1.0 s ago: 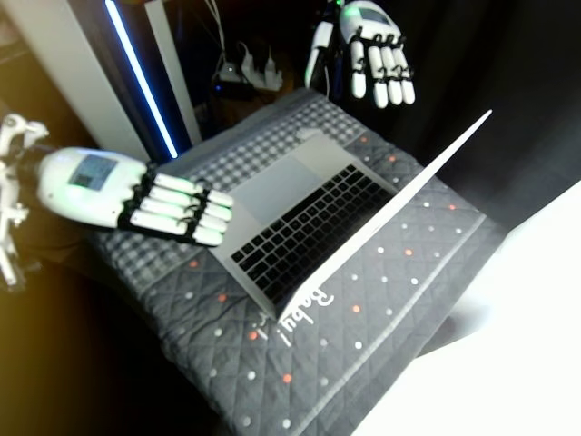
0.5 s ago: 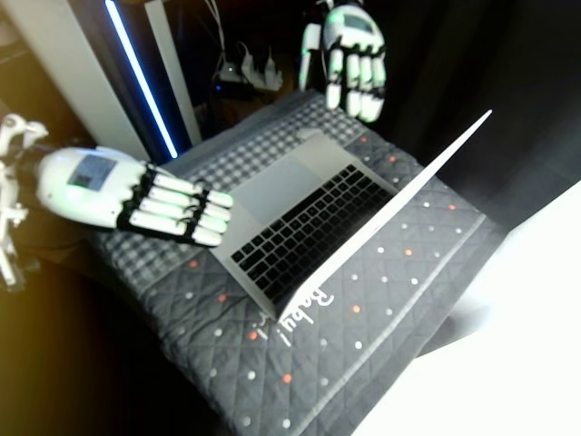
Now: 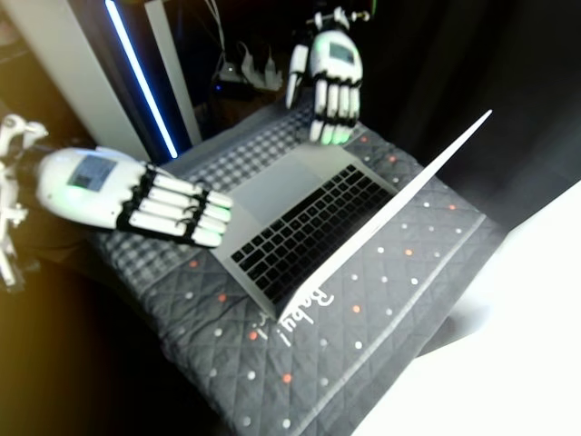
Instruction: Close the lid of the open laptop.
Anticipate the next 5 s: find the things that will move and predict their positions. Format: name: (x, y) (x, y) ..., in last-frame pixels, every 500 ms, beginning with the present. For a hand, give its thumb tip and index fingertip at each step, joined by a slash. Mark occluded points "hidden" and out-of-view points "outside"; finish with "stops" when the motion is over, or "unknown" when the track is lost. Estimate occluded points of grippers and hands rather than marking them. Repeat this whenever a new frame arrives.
silver laptop: (310, 220) (310, 220) (310, 220) (310, 220) (310, 220) (315, 209) (300, 199) (294, 205) (292, 217) stops
left robot hand: (163, 184)/(230, 203) (167, 179)/(236, 193) (218, 145)/(309, 134) (313, 127)/(427, 102) (304, 186)/(436, 205) (278, 160)/(364, 214) (245, 144)/(307, 178) (220, 160)/(265, 191) (210, 173)/(246, 201) (202, 155)/(266, 158) (195, 147)/(274, 142)
right robot hand: (289, 106)/(314, 140) (290, 114)/(313, 148) (288, 113)/(312, 148) (288, 114)/(311, 149) (287, 115)/(311, 151) (287, 115)/(311, 151) (291, 112)/(316, 147) (324, 91)/(343, 96) (347, 75)/(363, 75) (354, 71)/(368, 77) outside

